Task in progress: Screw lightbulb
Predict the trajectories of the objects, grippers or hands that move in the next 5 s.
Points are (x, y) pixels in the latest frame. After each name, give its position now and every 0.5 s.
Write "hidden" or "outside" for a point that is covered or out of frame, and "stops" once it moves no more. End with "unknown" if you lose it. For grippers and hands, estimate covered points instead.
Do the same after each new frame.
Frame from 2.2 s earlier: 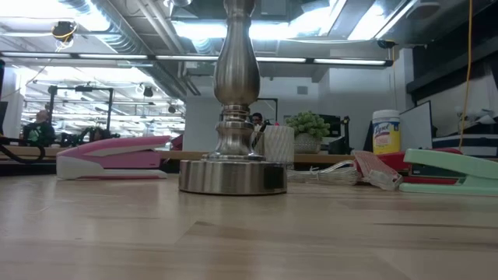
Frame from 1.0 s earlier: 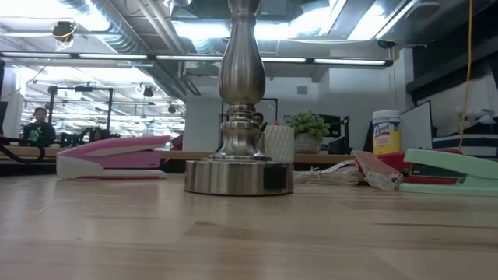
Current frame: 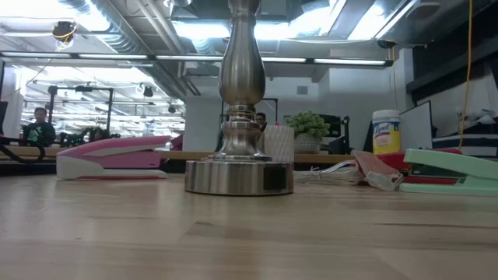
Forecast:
brushed metal lamp: (240, 110) (240, 110) (240, 110) (239, 110) (237, 110) (236, 109) (234, 109) (232, 109) stops

